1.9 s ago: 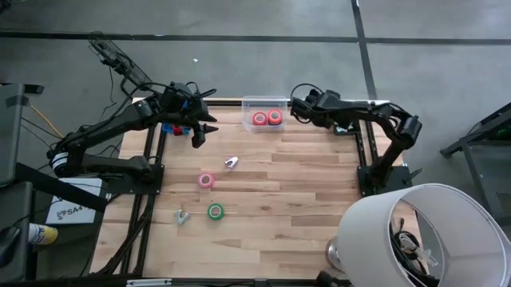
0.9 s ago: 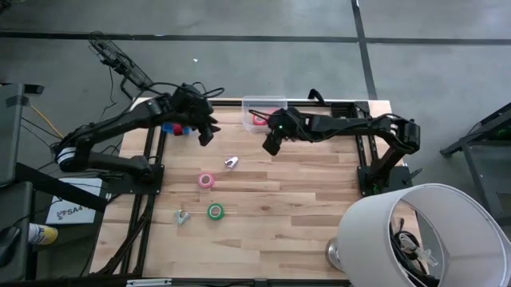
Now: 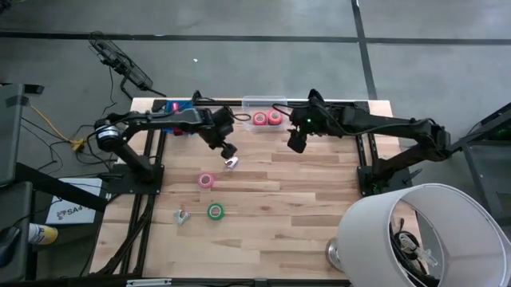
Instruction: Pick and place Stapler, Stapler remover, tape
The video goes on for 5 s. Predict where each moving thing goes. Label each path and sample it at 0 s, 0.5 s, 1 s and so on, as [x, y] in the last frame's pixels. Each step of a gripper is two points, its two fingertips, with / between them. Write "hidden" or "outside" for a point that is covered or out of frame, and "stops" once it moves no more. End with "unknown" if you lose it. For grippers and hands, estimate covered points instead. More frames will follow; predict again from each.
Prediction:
white staple remover: [232, 163] hidden [232, 163] [232, 163] [232, 163] [233, 161] [245, 150] [255, 145] [264, 140] [267, 139] [268, 138]
robot's left gripper: [223, 147]/[233, 156] [226, 152]/[236, 162] [226, 157]/[237, 167] [228, 160]/[237, 170] [229, 163]/[234, 168] [230, 164]/[232, 167] [241, 153]/[243, 156] [254, 142]/[255, 146] [263, 140]/[263, 144] [266, 138]/[266, 142] [268, 137]/[268, 141]
robot's right gripper: [288, 129]/[293, 119] [288, 132]/[293, 121] [288, 133]/[293, 122] [288, 133]/[293, 122] [288, 132]/[293, 122] [288, 132]/[293, 122] [286, 132]/[291, 121] [283, 137]/[287, 126] [281, 140]/[283, 129] [273, 141]/[274, 130] [270, 142]/[271, 132]

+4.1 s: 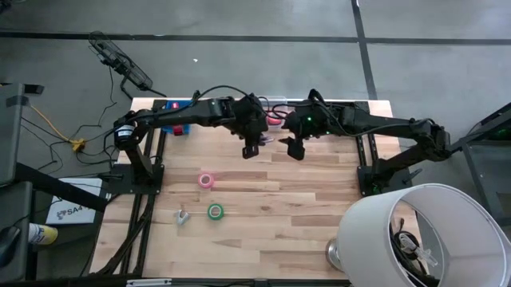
robot's left gripper: [264, 139]/[264, 143] [266, 137]/[267, 141] [268, 137]/[268, 141] [268, 137]/[268, 141] [268, 137]/[268, 141] [268, 137]/[268, 142] [268, 137]/[268, 142] [267, 137]/[268, 143] [262, 134]/[263, 142] [246, 119]/[248, 133] [235, 108]/[239, 122]
robot's right gripper: [279, 140]/[281, 128] [272, 141]/[273, 129] [270, 142]/[271, 132] [269, 139]/[269, 135] [270, 142]/[271, 133] [270, 140]/[270, 135] [270, 140]/[270, 135] [270, 139]/[271, 134] [274, 134]/[275, 130] [279, 123]/[282, 119] [309, 110]/[313, 109]

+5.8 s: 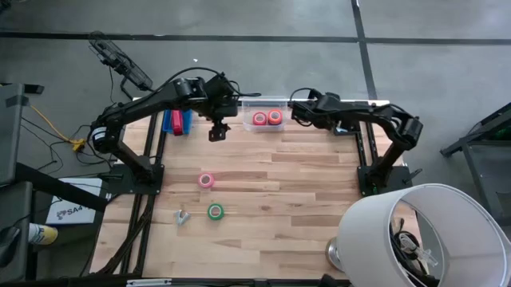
robot's left gripper: [230, 115]/[230, 129] [222, 119]/[222, 133] [216, 124]/[216, 137] [216, 124]/[216, 138] [216, 124]/[216, 138] [216, 124]/[216, 138] [214, 124]/[216, 138] [206, 136]/[210, 148] [193, 158]/[200, 167] [199, 167]/[206, 176] [198, 171]/[206, 179]
robot's right gripper: [332, 109]/[336, 110] [341, 111]/[344, 113] [346, 113]/[349, 116] [345, 114]/[349, 117] [343, 114]/[350, 121] [337, 112]/[346, 118] [323, 114]/[334, 116] [306, 122]/[318, 119] [294, 135]/[304, 128] [292, 142]/[300, 133] [291, 146]/[299, 137]

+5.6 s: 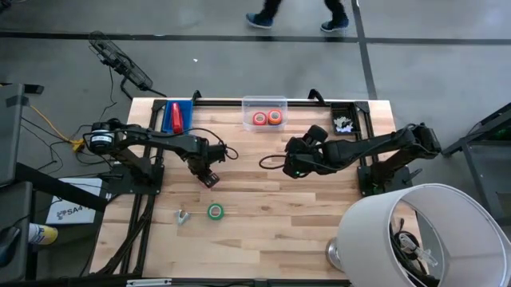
pink tape roll: [208, 179] [220, 157] [232, 134] [247, 114] [258, 111] [260, 112] [257, 111] stops
robot's left gripper: [203, 176]/[205, 178] [218, 168]/[219, 169] [233, 132]/[234, 133] [242, 109]/[243, 110] [252, 105]/[253, 106] [255, 106]/[256, 107] [253, 105]/[256, 108] [255, 105]/[259, 108] [251, 104]/[255, 108] [238, 108]/[241, 113] [230, 118]/[233, 123]

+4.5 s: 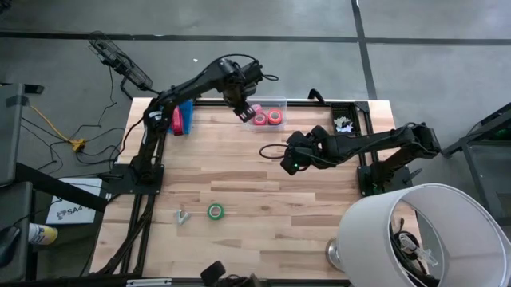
green tape roll: [216, 211] [216, 211] [216, 211] [216, 211] [216, 211] [216, 211] [216, 211] [212, 209] [225, 199] [237, 178] [248, 156]
robot's left gripper: [238, 108]/[241, 113] [230, 118]/[233, 123] [216, 150]/[219, 154] [210, 181]/[215, 188] [207, 196]/[214, 206] [208, 200]/[215, 209] [206, 202]/[214, 211] [208, 205]/[209, 207] [220, 194]/[220, 196] [236, 160]/[237, 162] [254, 136]/[254, 138]
robot's right gripper: [291, 147]/[299, 139] [291, 150]/[299, 142] [290, 156]/[297, 147] [291, 158]/[297, 149] [291, 161]/[296, 151] [291, 162]/[296, 152] [291, 162]/[296, 152] [291, 164]/[296, 154] [291, 166]/[296, 155] [277, 169]/[281, 158] [261, 162]/[264, 149]

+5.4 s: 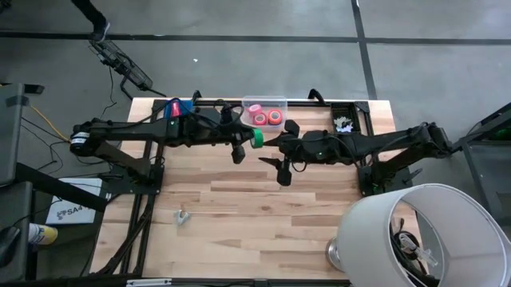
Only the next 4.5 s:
green tape roll: [257, 138] [260, 142] [263, 140] [265, 139] [267, 127] [263, 111] [260, 105] hidden hidden hidden
robot's left gripper: [259, 133]/[259, 135] [261, 134]/[261, 136] [264, 131]/[264, 133] [263, 131]/[264, 135] [238, 113]/[244, 126] [220, 109]/[228, 122] [216, 113]/[224, 125] [214, 114]/[223, 126] [214, 116]/[223, 127] [204, 114]/[213, 125]
robot's right gripper: [258, 157]/[260, 144] [256, 153]/[259, 140] [255, 157]/[255, 146] [255, 150]/[256, 147] [259, 133]/[260, 131] [256, 114]/[257, 113] [249, 104]/[251, 104] [255, 108]/[256, 109] [251, 108]/[256, 111] [250, 106]/[257, 111]

